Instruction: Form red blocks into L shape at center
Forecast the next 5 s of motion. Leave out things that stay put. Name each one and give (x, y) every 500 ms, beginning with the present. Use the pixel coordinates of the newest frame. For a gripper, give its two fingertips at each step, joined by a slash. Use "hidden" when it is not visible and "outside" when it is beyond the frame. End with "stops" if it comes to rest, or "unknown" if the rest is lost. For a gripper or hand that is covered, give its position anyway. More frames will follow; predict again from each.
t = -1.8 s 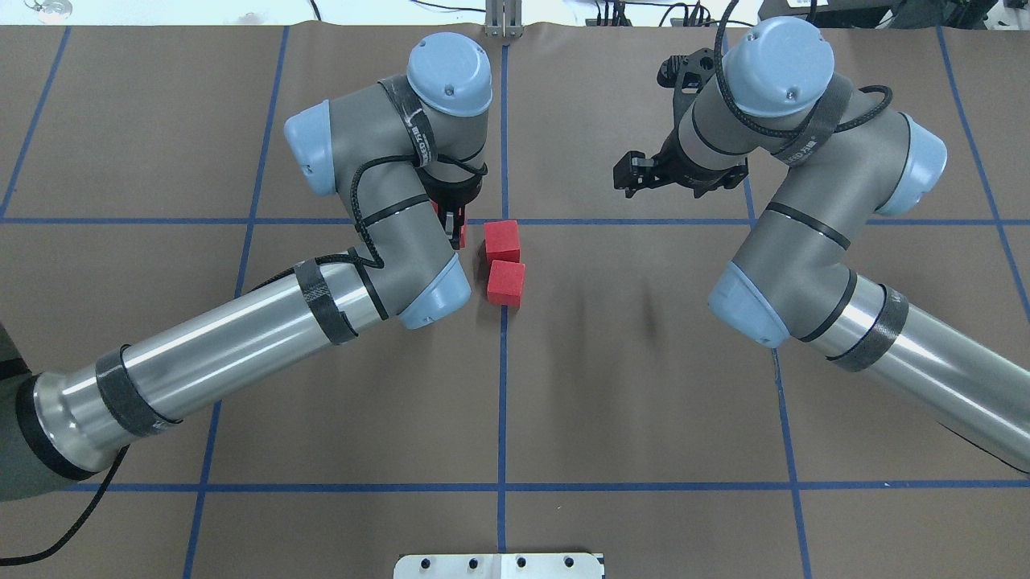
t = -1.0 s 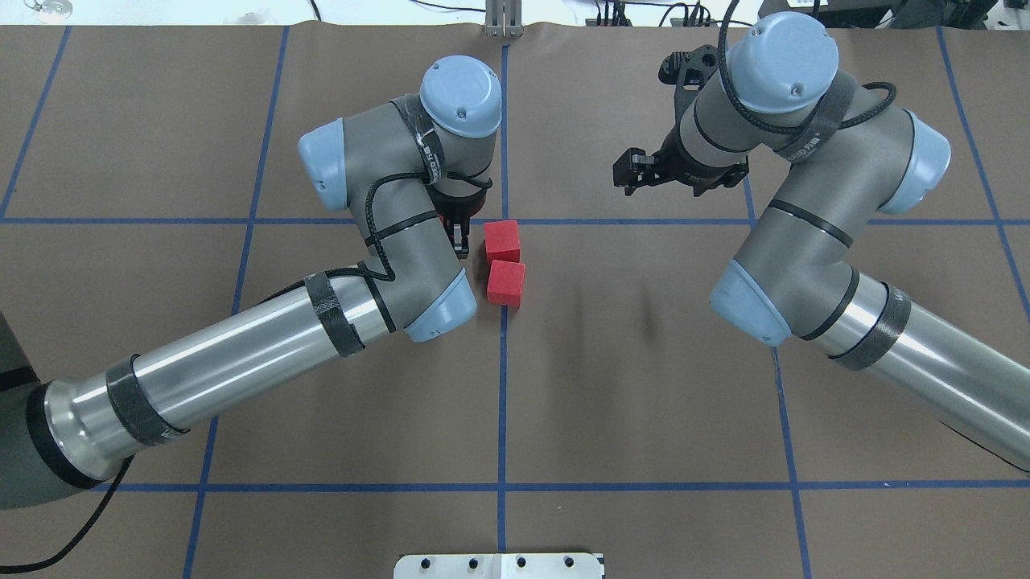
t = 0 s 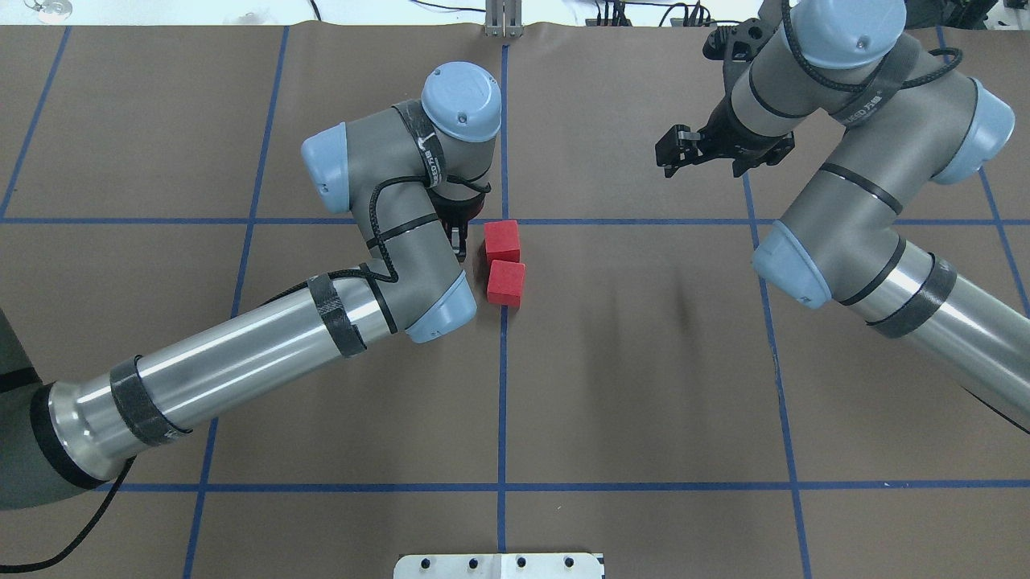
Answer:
robot's left gripper: (454, 255)/(455, 225) (464, 260)/(464, 230) (470, 261)/(470, 231) (471, 260)/(471, 230) (471, 263)/(472, 233) stops

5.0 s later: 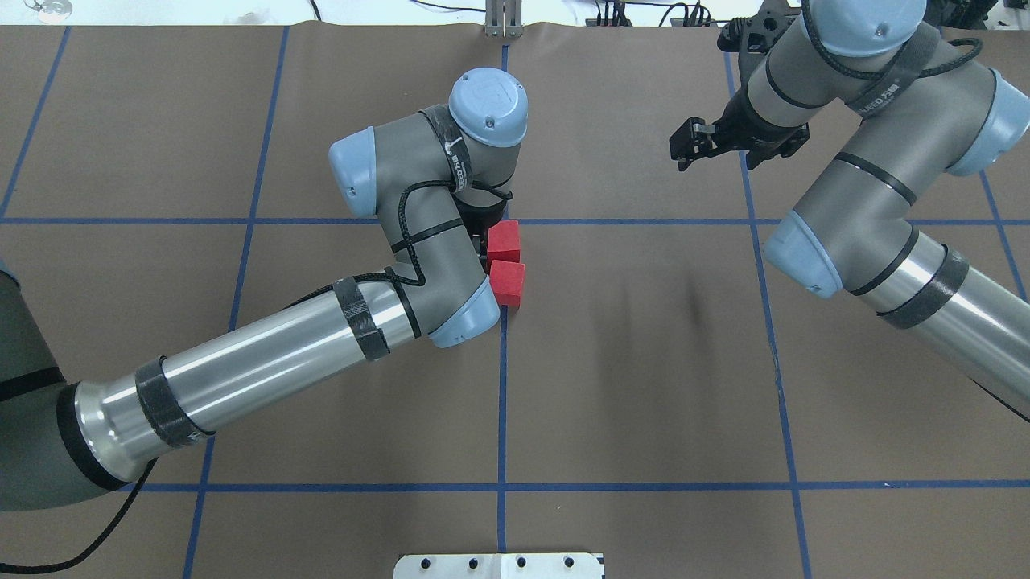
robot's left gripper: (470, 270)/(470, 219) (465, 260)/(464, 205) (372, 210)/(396, 153) (191, 161)/(255, 119) outside/(35, 115) outside outside outside outside stops
robot's right gripper: (682, 165)/(744, 163) (687, 158)/(749, 157) (724, 139)/(789, 138) (837, 134)/(905, 123) (1007, 155)/outside outside outside outside outside outside outside

